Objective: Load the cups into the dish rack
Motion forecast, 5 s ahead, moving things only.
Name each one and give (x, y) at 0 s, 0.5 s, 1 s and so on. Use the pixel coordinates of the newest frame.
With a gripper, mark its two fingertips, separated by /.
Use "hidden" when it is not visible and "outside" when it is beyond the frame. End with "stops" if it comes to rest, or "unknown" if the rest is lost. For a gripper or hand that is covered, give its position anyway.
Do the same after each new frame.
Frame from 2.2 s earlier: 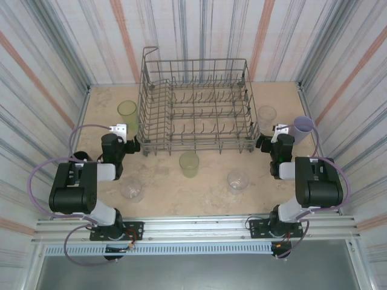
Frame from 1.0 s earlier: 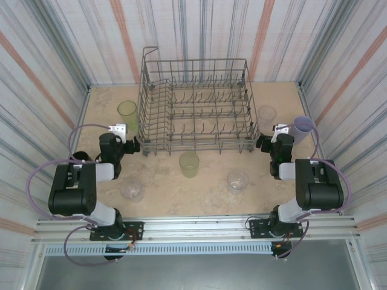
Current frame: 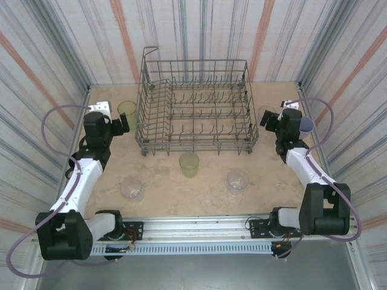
purple plastic cup: (300, 130) (300, 130) (300, 130) (300, 130) (300, 130) (300, 130) (300, 131) (297, 125) (288, 117) (257, 101) (224, 101)
robot's left gripper: (102, 118)/(124, 115) (94, 111)/(118, 106) (104, 109)/(127, 106) (107, 108)/(129, 107) (107, 108)/(129, 108) (107, 108)/(129, 108) (105, 110)/(128, 108) (95, 115)/(119, 109) (106, 115)/(125, 103) (123, 115)/(141, 101) (142, 102)/(157, 88)
robot's right gripper: (266, 112)/(287, 117) (277, 100)/(298, 110) (286, 109)/(307, 119) (285, 118)/(300, 125) (290, 121)/(298, 126) (291, 122)/(294, 123) (293, 123)/(294, 123) (296, 116)/(297, 116) (290, 107)/(290, 107) (261, 95)/(261, 95) (232, 96)/(232, 97)

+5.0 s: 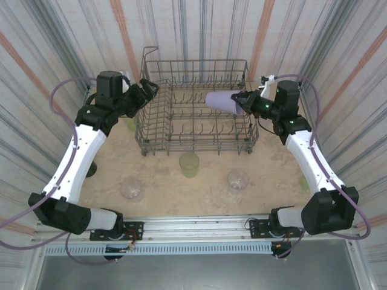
purple plastic cup: (224, 101) (209, 97) (199, 92) (189, 94) (187, 97) (187, 89) (189, 80) (195, 83) (192, 83) (191, 85) (190, 87)
robot's left gripper: (142, 103)/(157, 88) (161, 101)/(171, 83) (172, 102)/(179, 82) (178, 99)/(182, 81) (180, 100)/(183, 86) (179, 99)/(183, 85) (173, 75)/(181, 65) (182, 72)/(197, 69) (181, 70)/(196, 71) (181, 72)/(196, 75) (180, 76)/(195, 78)
robot's right gripper: (232, 96)/(233, 97) (220, 93)/(220, 94) (210, 89)/(210, 89) (199, 91)/(199, 92) (200, 95)/(200, 96) (209, 94)/(211, 98) (225, 101)/(234, 109) (237, 113)/(251, 119) (240, 120)/(256, 125) (242, 124)/(259, 128) (243, 128)/(260, 132)

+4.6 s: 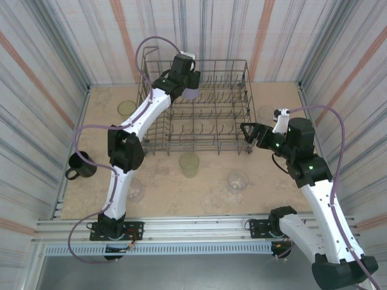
purple plastic cup: (191, 86) (190, 88) (190, 94) stops
robot's left gripper: (181, 73)/(196, 76) (181, 77)/(195, 79) (183, 83)/(196, 85) (181, 84)/(197, 87) (179, 83)/(198, 85) (171, 71)/(193, 72) (155, 81)/(179, 81) (140, 104)/(164, 102) (132, 132)/(156, 128) (150, 154)/(175, 152) (156, 164)/(179, 160)
robot's right gripper: (242, 125)/(259, 129) (243, 128)/(260, 132) (243, 130)/(260, 134) (243, 130)/(260, 134) (243, 131)/(260, 135) (241, 129)/(258, 134) (239, 128)/(256, 134) (240, 130)/(257, 136) (240, 130)/(257, 136) (239, 131)/(256, 137) (237, 135)/(255, 141)

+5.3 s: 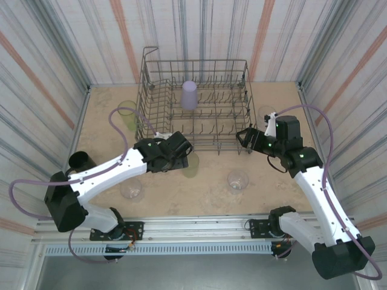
frosted pale green cup: (189, 164) (187, 165) (186, 166) (187, 162) (189, 159) (191, 156) (193, 146) (195, 127) (189, 111) (192, 101) (197, 93)
robot's left gripper: (161, 163)/(182, 160) (169, 165)/(183, 163) (175, 163)/(177, 163) (176, 165)/(176, 165) (180, 163)/(180, 163) (181, 157)/(182, 157) (182, 147)/(183, 147) (181, 128)/(181, 128) (176, 113)/(177, 113) (182, 105)/(183, 104) (188, 100)/(188, 100)
robot's right gripper: (237, 135)/(255, 141) (238, 136)/(255, 142) (238, 136)/(256, 142) (239, 136)/(256, 142) (239, 136)/(256, 142) (238, 136)/(255, 142) (234, 137)/(251, 143) (232, 137)/(248, 143) (224, 127)/(239, 133) (214, 114)/(225, 120) (215, 100)/(223, 108)

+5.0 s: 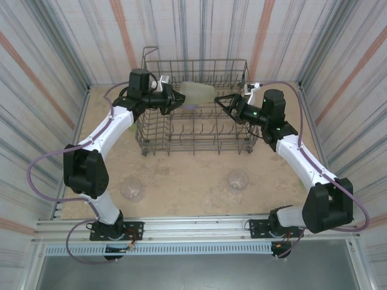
frosted pale green cup: (197, 93) (199, 90) (200, 89) (201, 89) (205, 90) (208, 92) (211, 91) (214, 90) stops
robot's left gripper: (188, 100)/(188, 100) (191, 97)/(191, 97) (192, 97)/(192, 97) (193, 97)/(193, 96) (191, 104)/(193, 95) (173, 101)/(179, 87) (134, 99)/(147, 88) (112, 116)/(131, 108) (106, 124)/(126, 117) stops
robot's right gripper: (216, 100)/(223, 108) (214, 92)/(218, 102) (207, 82)/(208, 95) (206, 81)/(206, 92) (209, 79)/(208, 89) (215, 83)/(217, 92) (217, 82)/(225, 89) (216, 83)/(229, 87) (215, 78)/(229, 79) (212, 81)/(226, 81) (210, 81)/(223, 81)

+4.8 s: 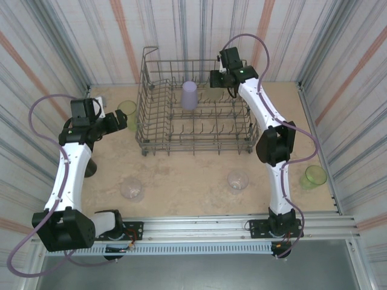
frosted pale green cup: (215, 89) (213, 91) (211, 97) stops
robot's right gripper: (211, 80)/(225, 80) (209, 84)/(222, 83) (206, 91)/(218, 89) (203, 92)/(221, 89) (202, 85)/(221, 83) (211, 74)/(232, 74) (232, 89)/(255, 92) (269, 118)/(292, 128) (288, 138)/(308, 152) (296, 150)/(314, 167) (296, 156)/(310, 171)

